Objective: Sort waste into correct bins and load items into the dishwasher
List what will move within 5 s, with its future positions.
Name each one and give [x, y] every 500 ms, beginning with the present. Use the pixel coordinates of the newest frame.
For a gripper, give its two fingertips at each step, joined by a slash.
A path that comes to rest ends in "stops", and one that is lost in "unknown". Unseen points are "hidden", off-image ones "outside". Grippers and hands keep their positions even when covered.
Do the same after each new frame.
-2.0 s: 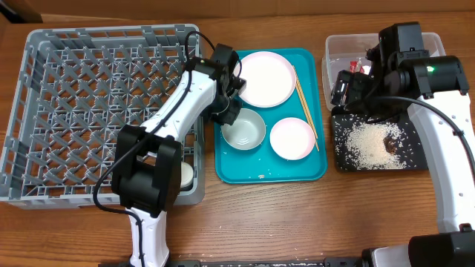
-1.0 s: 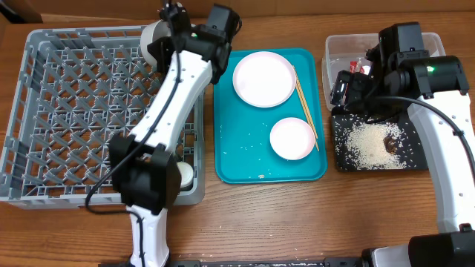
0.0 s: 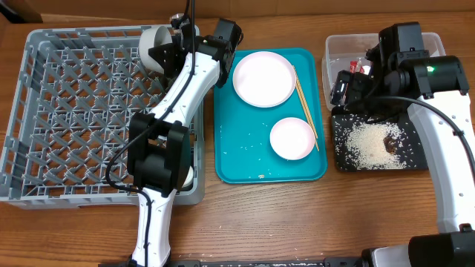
grey bowl: [155, 48] [157, 50] [171, 58] [178, 63] [180, 64] [181, 65] [181, 65] [181, 65] [181, 65] hidden [181, 65]
small pink bowl: [292, 139] [292, 139] [292, 139] [292, 139] [292, 139] [292, 139] [292, 139] [287, 133] [264, 115] hidden [136, 99]
robot's left gripper: [151, 54]/[151, 54] [152, 56]/[152, 56] [160, 71]/[167, 71] [174, 76]/[193, 77] [221, 71]/[244, 74] [255, 114]/[275, 114] [264, 134]/[275, 133] [265, 137]/[265, 137] [217, 99]/[217, 99] [131, 97]/[131, 97] [130, 111]/[130, 111]

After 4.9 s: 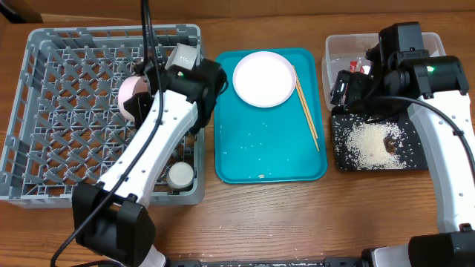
small pink bowl: [134, 98] [143, 105] [149, 101] [155, 100] [164, 105] [173, 110] [177, 116] [180, 122] stops
robot's left gripper: [127, 108]/[127, 108] [136, 115]/[136, 115] [142, 110]/[142, 110] [145, 108]/[145, 108] [153, 105]/[158, 105] [159, 124]/[169, 127] [183, 122]/[207, 129] [243, 79]/[266, 78] [244, 104]/[257, 99] [249, 101]/[257, 96] [244, 102]/[249, 99]

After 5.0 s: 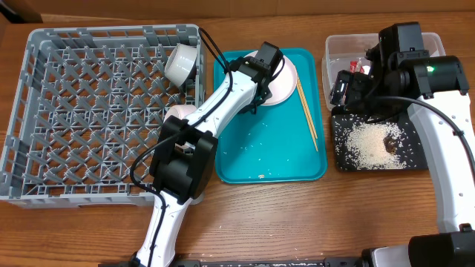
pink plate: [266, 78] [266, 78] [266, 80] [271, 87] [264, 90] [218, 47] [135, 15] [98, 26] [128, 46] [132, 49] [136, 53]
robot's left gripper: [244, 102]/[249, 99] [243, 99]/[251, 95] [244, 101]/[245, 100] [240, 103]/[245, 100] [238, 100]/[238, 100] [207, 53]/[207, 53] [121, 11]/[121, 11] [88, 26]/[88, 27] [114, 36]/[115, 36] [123, 39]/[144, 46] [162, 29]/[185, 31]

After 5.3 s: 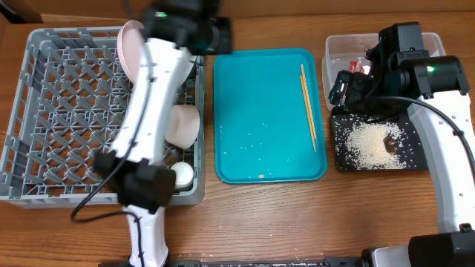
wooden chopstick: [308, 113] [308, 113] [308, 113] [308, 113] [308, 113] [308, 114] [304, 115] [282, 115] [227, 99] [168, 117] [135, 129]
robot's left gripper: [220, 45]/[237, 43] [292, 92]/[310, 89] [295, 102]/[310, 98] [292, 104]/[307, 101] [291, 104]/[305, 102] [290, 99]/[306, 98] [292, 100]/[300, 100] [283, 106]/[283, 106] [226, 67]/[226, 67] [158, 86]/[158, 86] [131, 100]/[132, 100]

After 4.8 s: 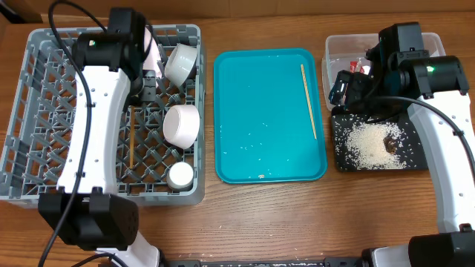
wooden chopstick: [132, 128] [140, 130] [151, 134] [157, 135] hidden [157, 135] stops
robot's left gripper: [133, 100]/[133, 100] [136, 107]/[139, 108] [133, 105]/[148, 104] [188, 69]/[204, 70] [268, 73]/[283, 73] [283, 86]/[298, 83] [297, 97]/[315, 95] [297, 99]/[313, 98] [297, 101]/[308, 102] [294, 100]/[311, 103] [298, 92]/[315, 95]

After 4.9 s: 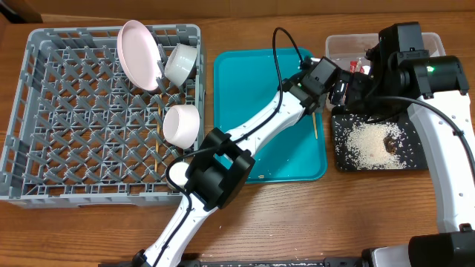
wooden chopstick: [312, 101] [312, 101] [310, 101] [301, 102] [285, 96] [255, 71] [218, 88] [181, 105] [159, 117] [161, 121] [164, 125]
robot's left gripper: [298, 92]/[315, 95] [299, 93]/[316, 95] [298, 99]/[312, 100] [299, 102]/[302, 102] [283, 99]/[283, 99] [256, 70]/[256, 70] [241, 47]/[241, 47] [176, 99]/[176, 99] [149, 116]/[149, 116] [149, 120]/[152, 120] [151, 121]/[156, 121]

